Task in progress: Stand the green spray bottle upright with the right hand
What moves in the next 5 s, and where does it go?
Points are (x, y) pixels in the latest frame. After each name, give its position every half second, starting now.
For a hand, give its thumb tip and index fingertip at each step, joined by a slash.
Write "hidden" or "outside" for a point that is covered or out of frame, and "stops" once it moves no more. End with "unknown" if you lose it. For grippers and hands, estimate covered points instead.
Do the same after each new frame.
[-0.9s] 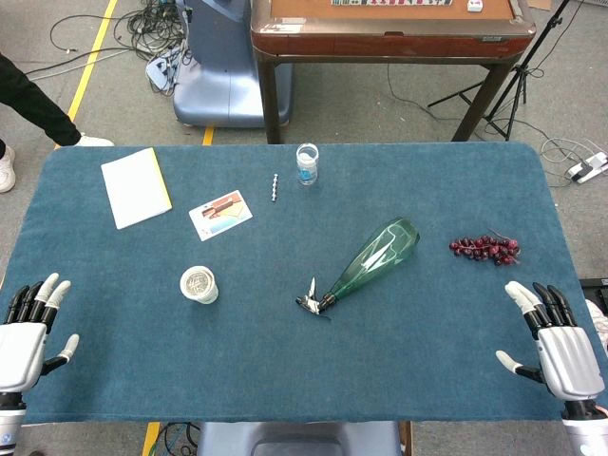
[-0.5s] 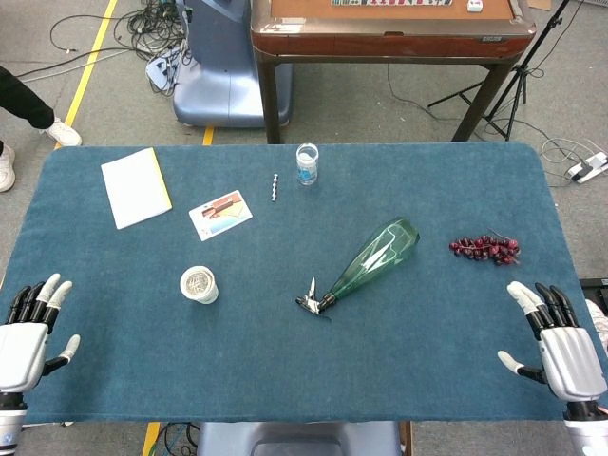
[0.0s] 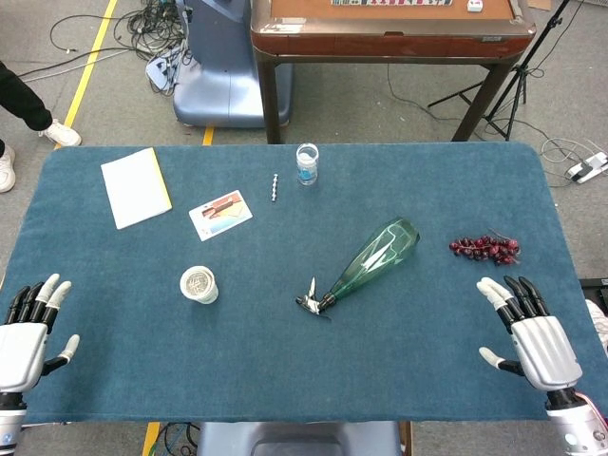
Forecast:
green spray bottle: (369, 261) (369, 261) (369, 261) (369, 261) (369, 261) (367, 260) (352, 264) (336, 269) (334, 275) (328, 283) (325, 286)
left robot hand: (76, 336)/(69, 283) (74, 340)/(65, 285) (68, 341)/(59, 287) (64, 342)/(52, 288) (60, 344)/(47, 290) (56, 345)/(43, 291) (57, 345)/(45, 291) (60, 345)/(48, 291) stops
right robot hand: (481, 350)/(478, 284) (428, 332)/(402, 276) (381, 307)/(351, 271) (362, 299)/(332, 270) (352, 295)/(330, 272) (342, 291)/(327, 271) (331, 288)/(318, 266) (321, 285)/(317, 257) (328, 280)/(320, 258) (324, 290)/(312, 269) (327, 299)/(310, 264)

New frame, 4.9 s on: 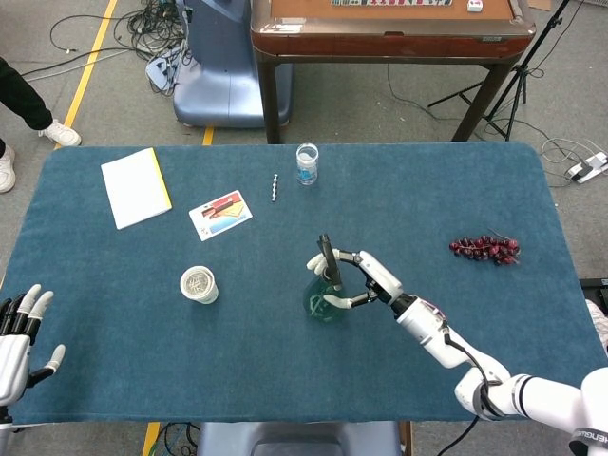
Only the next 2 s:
left robot hand: (63, 347)/(51, 293) (64, 346)/(52, 293) (65, 345)/(53, 291) (69, 341)/(60, 288) (73, 338)/(66, 285)
right robot hand: (325, 296)/(309, 267) (335, 311)/(316, 254) (337, 310)/(328, 237) (398, 317)/(392, 253) (447, 322)/(443, 265)

